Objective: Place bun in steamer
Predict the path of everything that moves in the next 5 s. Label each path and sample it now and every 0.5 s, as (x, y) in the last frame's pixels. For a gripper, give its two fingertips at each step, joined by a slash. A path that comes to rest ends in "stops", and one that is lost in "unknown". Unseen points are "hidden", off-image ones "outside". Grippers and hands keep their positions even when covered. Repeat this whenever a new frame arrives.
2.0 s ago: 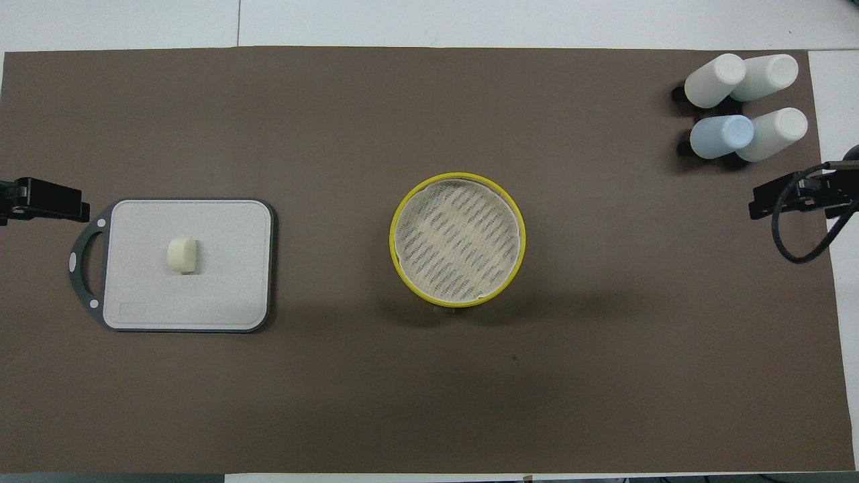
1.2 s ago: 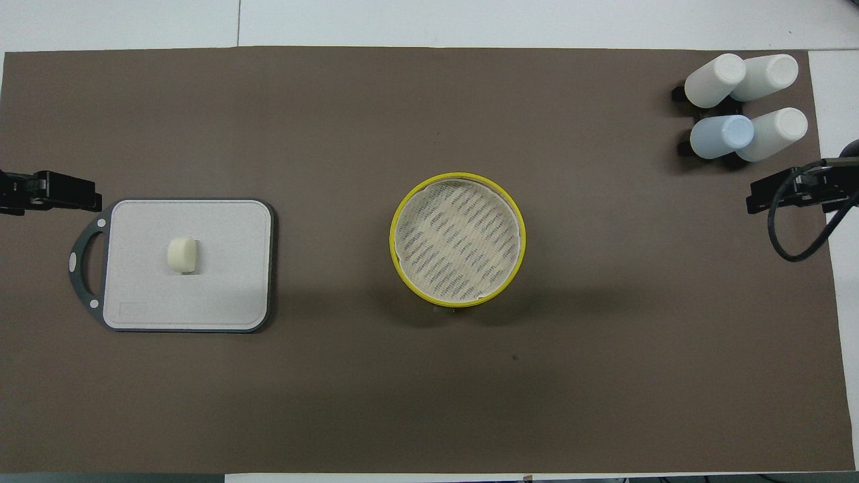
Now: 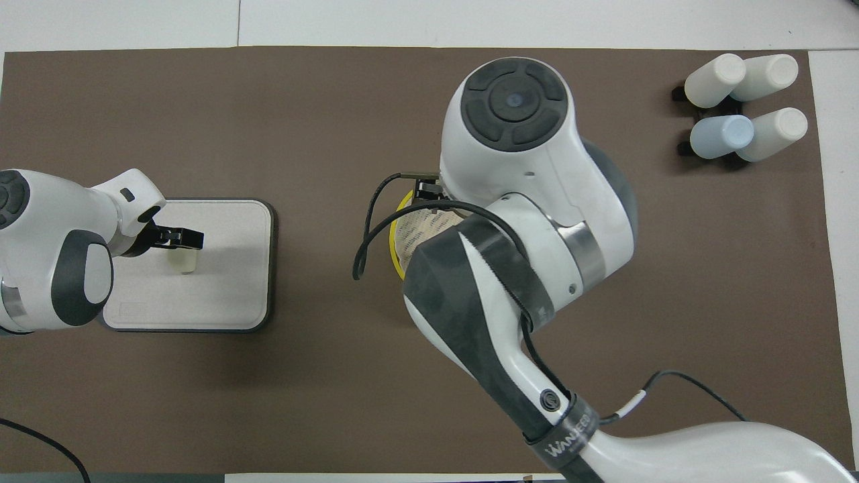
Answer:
small white bun: (183, 255) (183, 255) (183, 255) (172, 243) (175, 215) (243, 210) (333, 221) hidden hidden hidden (444, 241)
yellow-rimmed steamer lid: (458, 239) (458, 239) (458, 239) (458, 239) (462, 239) (532, 206) (702, 108) (746, 117) (742, 118) (740, 120) (717, 131)
robot's left gripper: (196, 241)/(147, 240) (201, 247)/(156, 245) (196, 252)/(168, 251) (179, 238)/(164, 239) (182, 204)/(165, 205) (238, 198)/(220, 201) (357, 211)/(338, 216) (455, 234)/(438, 240) (455, 233)/(438, 238) (460, 234)/(432, 243) (456, 199)/(409, 219)
robot's right gripper: (500, 212)/(439, 206) (424, 229)/(368, 221) (416, 231)/(365, 223) (416, 238)/(370, 231) (398, 240)/(391, 239) (438, 201)/(432, 200) (647, 113)/(641, 113) (684, 121)/(678, 121) (681, 123)/(675, 124) (679, 125)/(673, 126) (652, 131)/(646, 131)

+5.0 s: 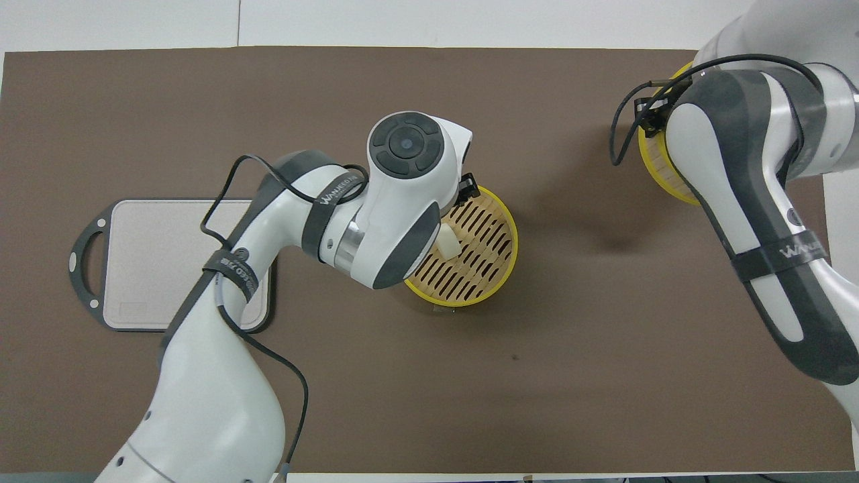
yellow-rimmed steamer lid: (715, 131) (579, 182) (478, 234) (462, 243) stops
robot's left gripper: (453, 195)/(405, 216) (266, 141)/(209, 173) (155, 203)/(83, 224) (124, 233)/(47, 247) (110, 235)/(35, 245) (105, 218)/(31, 222) (105, 215)/(31, 219) (106, 214)/(32, 218) (114, 211)/(42, 214) stops
robot's right gripper: (648, 132)/(642, 132) (513, 170)/(507, 169) (417, 216)/(412, 214) (399, 226)/(394, 224) (399, 222)/(394, 220) (398, 221)/(394, 219) (422, 219)/(388, 208) (595, 160)/(532, 163) (757, 160)/(692, 167) (807, 186)/(738, 189) (817, 191)/(749, 194)

